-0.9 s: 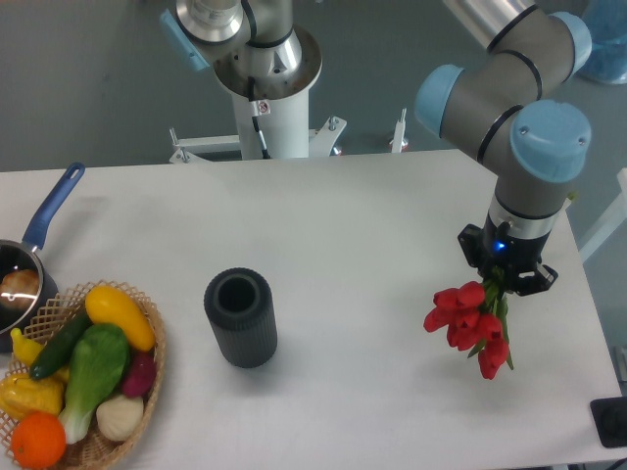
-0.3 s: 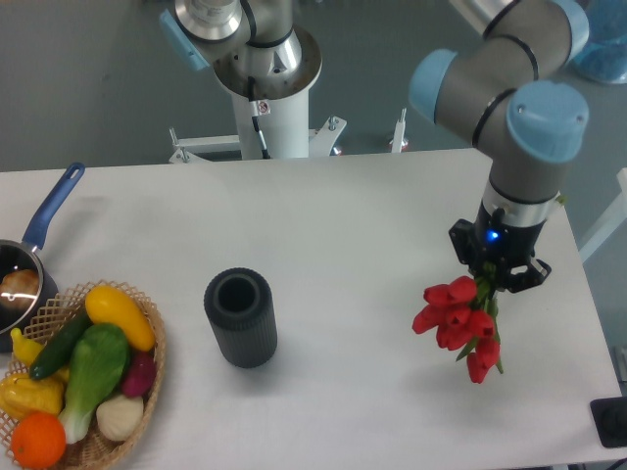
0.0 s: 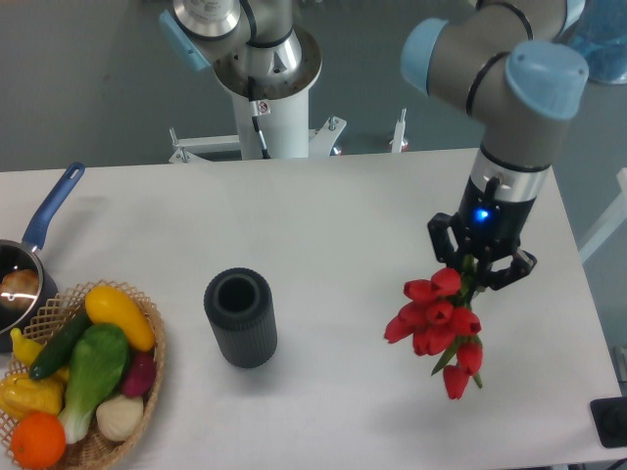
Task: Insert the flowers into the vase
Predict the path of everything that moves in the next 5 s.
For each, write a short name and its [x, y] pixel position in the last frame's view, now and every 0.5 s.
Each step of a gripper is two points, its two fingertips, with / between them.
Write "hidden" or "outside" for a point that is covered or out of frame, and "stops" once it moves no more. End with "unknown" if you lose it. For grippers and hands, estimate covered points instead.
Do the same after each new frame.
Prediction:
bouquet of red tulips: [439, 326] [370, 338] [296, 284] [250, 258] [203, 232] [185, 236] [184, 252] [195, 270] [208, 281] [218, 284] [223, 285]
gripper: [464, 289]/[464, 289] [394, 315]/[394, 315] [308, 280]/[308, 280] [248, 235]/[248, 235] [219, 232]/[219, 232] [199, 246]/[199, 246] [200, 258]/[200, 258] [209, 275]/[209, 275] [224, 291]/[218, 283] [260, 306]/[228, 267] [296, 302]/[252, 257]

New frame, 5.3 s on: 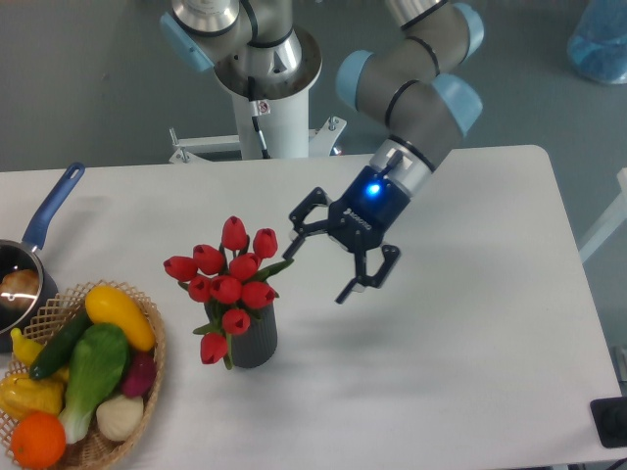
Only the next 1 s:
gripper: [339, 299]/[291, 260] [419, 305]/[362, 272] [475, 310]/[420, 284]

